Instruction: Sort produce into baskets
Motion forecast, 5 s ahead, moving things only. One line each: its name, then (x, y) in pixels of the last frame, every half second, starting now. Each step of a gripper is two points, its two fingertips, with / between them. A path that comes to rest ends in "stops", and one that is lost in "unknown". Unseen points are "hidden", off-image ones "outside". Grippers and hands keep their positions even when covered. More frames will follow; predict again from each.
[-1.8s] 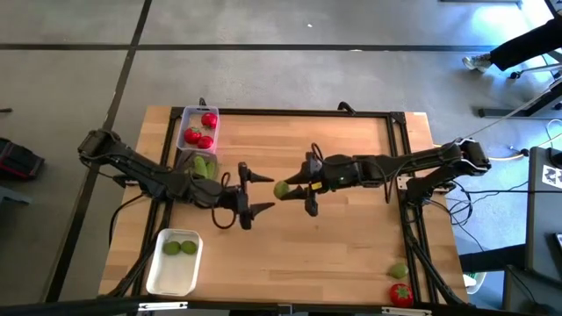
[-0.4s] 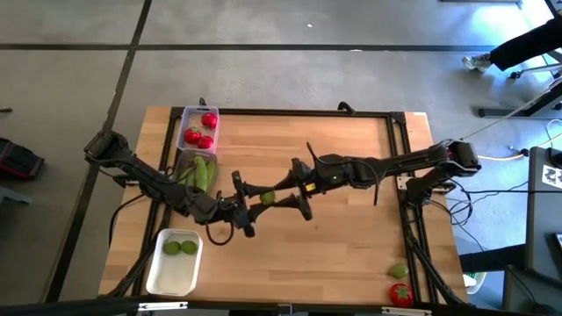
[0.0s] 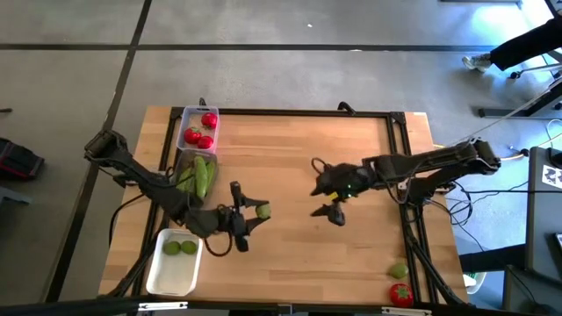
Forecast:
green lime: (263, 211) (237, 234) hidden hidden hidden (174, 267) stops
green lime: (398, 270) (398, 270) (398, 270) (398, 270) (398, 270) (398, 270) hidden hidden hidden hidden (332, 215)
robot's left gripper: (269, 204)/(270, 216) (243, 233)/(241, 245) (201, 257)/(202, 268) (180, 253)/(185, 266) (186, 253)/(189, 267) (230, 227)/(230, 242) (235, 222)/(235, 237) (235, 221)/(236, 237) (238, 223)/(238, 238) (246, 219)/(247, 235) (256, 210)/(257, 226)
robot's right gripper: (312, 213)/(311, 197) (324, 222)/(325, 205) (324, 221)/(325, 204) (324, 221)/(325, 204) (324, 221)/(325, 204) (342, 240)/(344, 224) (382, 260)/(384, 243) (403, 278)/(401, 260) (402, 276)/(401, 259) (385, 259)/(385, 257) (344, 224)/(345, 222)

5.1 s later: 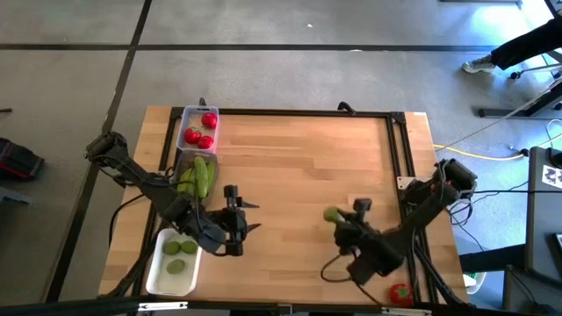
green lime: (332, 215) (316, 204) (300, 193) (297, 192) (293, 194) (292, 194) hidden hidden hidden hidden hidden
robot's left gripper: (259, 208)/(260, 223) (269, 195)/(272, 211) (280, 191)/(286, 205) (292, 187)/(298, 200) (292, 186)/(298, 199) (292, 188)/(296, 197) (278, 191)/(282, 201) (227, 223)/(229, 233) (193, 247)/(195, 256) (188, 248)/(191, 257) (186, 243)/(191, 256)
robot's right gripper: (338, 215)/(339, 213) (315, 199)/(316, 197) (303, 191)/(304, 190) (303, 192)/(304, 190) (299, 194)/(300, 192) (297, 195)/(298, 192) (305, 214)/(309, 200) (316, 223)/(318, 211) stops

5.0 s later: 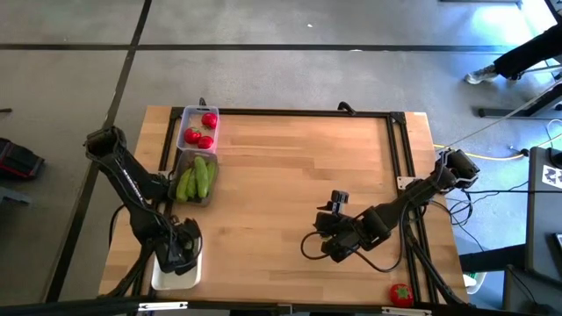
red tomato: (401, 295) (401, 295) (401, 295) (401, 295) (401, 295) (401, 295) (400, 296) (399, 296) hidden (322, 210) (304, 200)
robot's left gripper: (186, 243)/(191, 256) (201, 240)/(204, 254) (232, 225)/(232, 240) (243, 217)/(242, 234) (243, 217)/(243, 233) (244, 217)/(243, 233) (244, 217)/(243, 233) (244, 217)/(243, 233) (246, 209)/(246, 225) (256, 198)/(257, 215) (267, 187)/(272, 208)
robot's right gripper: (315, 222)/(318, 209) (322, 234)/(323, 221) (360, 263)/(362, 250) (385, 286)/(396, 272) (393, 300)/(408, 285) (391, 301)/(406, 287) (398, 305)/(411, 291) (398, 302)/(403, 293) (363, 264)/(367, 255) (323, 214)/(327, 204) (300, 206)/(304, 196)

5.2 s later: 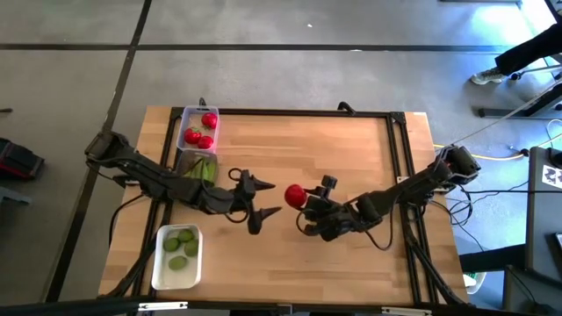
red tomato: (296, 197) (292, 197) (290, 197) (274, 185) (240, 152) (220, 129) hidden hidden hidden hidden hidden
robot's left gripper: (275, 187)/(280, 208) (286, 185)/(292, 205) (289, 189)/(293, 206) (278, 183)/(282, 199) (236, 145)/(246, 157) (208, 118)/(222, 126) (194, 113)/(209, 119) (188, 114)/(202, 120) (185, 114)/(202, 122) (194, 113)/(210, 122) (227, 132)/(232, 140)
robot's right gripper: (298, 202)/(302, 192) (294, 202)/(298, 192) (291, 205)/(294, 194) (302, 221)/(306, 203) (310, 219)/(317, 204) stops

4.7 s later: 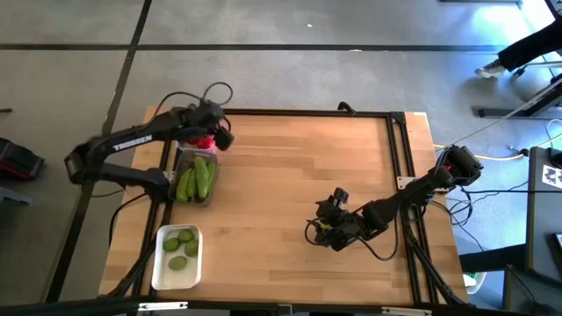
robot's left gripper: (212, 119)/(223, 128) (230, 136)/(233, 143) (246, 168)/(246, 169) (241, 176)/(241, 176) (234, 177)/(234, 177) (227, 176)/(227, 177) (219, 176)/(219, 176) stops
robot's right gripper: (309, 218)/(316, 204) (310, 219)/(315, 204) (314, 209)/(315, 202) (321, 199)/(321, 198) (342, 186)/(342, 185) (356, 184)/(356, 183) stops

